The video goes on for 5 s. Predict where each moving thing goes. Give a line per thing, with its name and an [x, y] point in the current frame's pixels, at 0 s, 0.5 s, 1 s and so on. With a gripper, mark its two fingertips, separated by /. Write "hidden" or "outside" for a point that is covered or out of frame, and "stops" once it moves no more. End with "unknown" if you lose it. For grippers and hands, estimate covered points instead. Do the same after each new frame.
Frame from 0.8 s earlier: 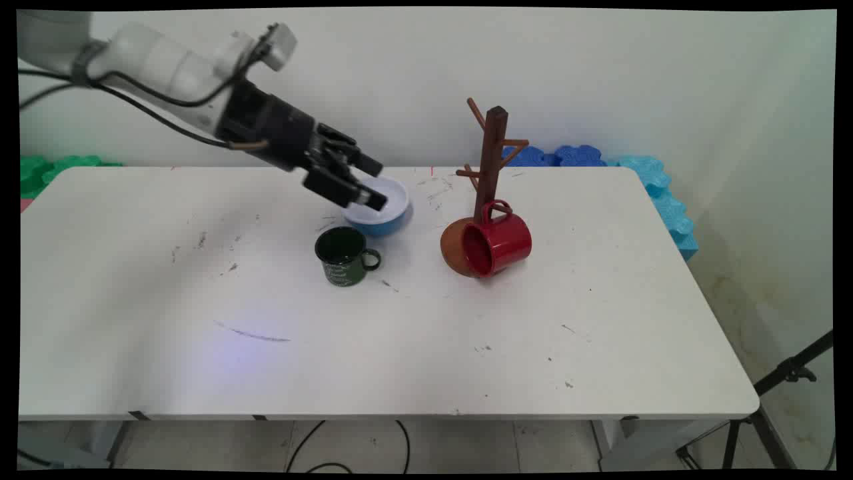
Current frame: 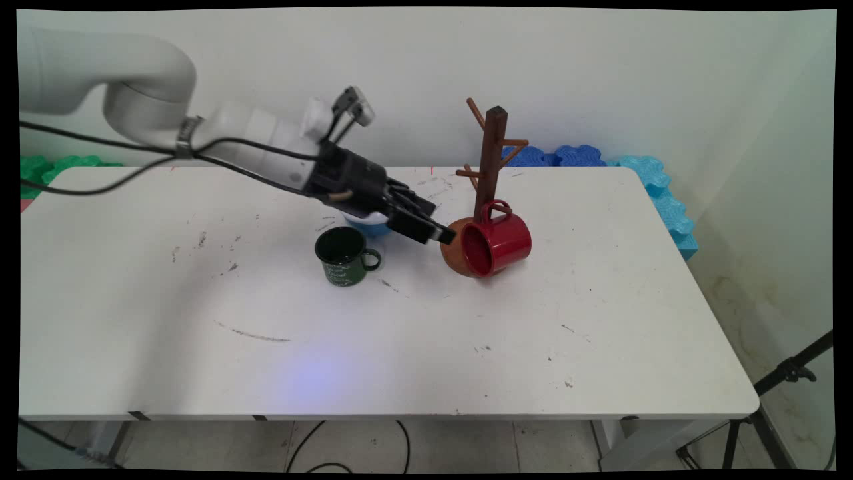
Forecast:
red mug: [497, 243] [497, 243] [497, 243] [497, 243] [497, 243] [499, 242] [504, 241] [510, 241] [516, 243] [522, 244] [529, 243]
black robot gripper: [452, 239]/[435, 209] [484, 261]/[462, 232] [507, 276]/[482, 247] [522, 280]/[496, 250] [531, 280]/[504, 250] [535, 276]/[509, 250] [530, 267]/[516, 254] [528, 264]/[522, 259] [536, 269]/[529, 263] [542, 267]/[537, 260] [548, 267]/[542, 260]

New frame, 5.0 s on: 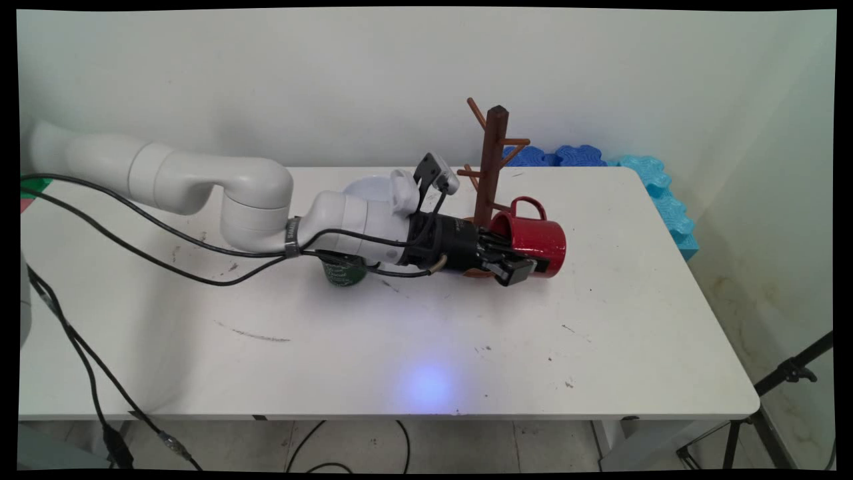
red mug: [529, 243] [534, 240] [495, 235] [446, 221] [396, 204] [337, 210] [296, 228] [285, 249] [296, 271] [316, 289] [332, 299]
black robot gripper: [548, 267]/[542, 260] [550, 268]/[545, 260] [507, 266]/[503, 258] [454, 256]/[452, 248] [400, 243]/[400, 235] [335, 248]/[335, 240] [288, 265]/[291, 259] [275, 284]/[278, 277] [284, 304]/[287, 297] [302, 322]/[305, 315] [320, 332]/[323, 325]

